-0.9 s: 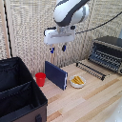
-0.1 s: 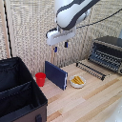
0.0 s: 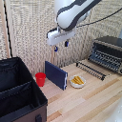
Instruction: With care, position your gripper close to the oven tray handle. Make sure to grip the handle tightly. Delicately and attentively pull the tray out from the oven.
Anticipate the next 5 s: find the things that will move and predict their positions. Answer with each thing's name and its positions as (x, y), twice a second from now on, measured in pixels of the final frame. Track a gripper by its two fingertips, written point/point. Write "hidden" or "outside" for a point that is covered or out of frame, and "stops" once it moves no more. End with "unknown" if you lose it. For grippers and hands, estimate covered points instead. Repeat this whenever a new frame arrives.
gripper: (66, 46)/(57, 50) (70, 45)/(62, 50) (75, 44)/(67, 51) (79, 44)/(72, 51) (82, 44)/(75, 52) (80, 48)/(74, 57) (81, 49)/(76, 57) (84, 50)/(80, 59) (89, 52)/(85, 61) (96, 53)/(91, 61) (101, 53)/(96, 61)

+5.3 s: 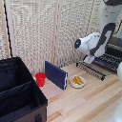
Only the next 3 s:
wire oven tray: (110, 58) (110, 58) (110, 58) (110, 58) (110, 58) (110, 58) (107, 60)
gripper: (104, 52)/(98, 59) (108, 52)/(102, 59) (110, 53)/(105, 59) (110, 57)/(109, 58) (110, 57)/(109, 58) (109, 57)/(109, 57) (104, 58)/(104, 59)

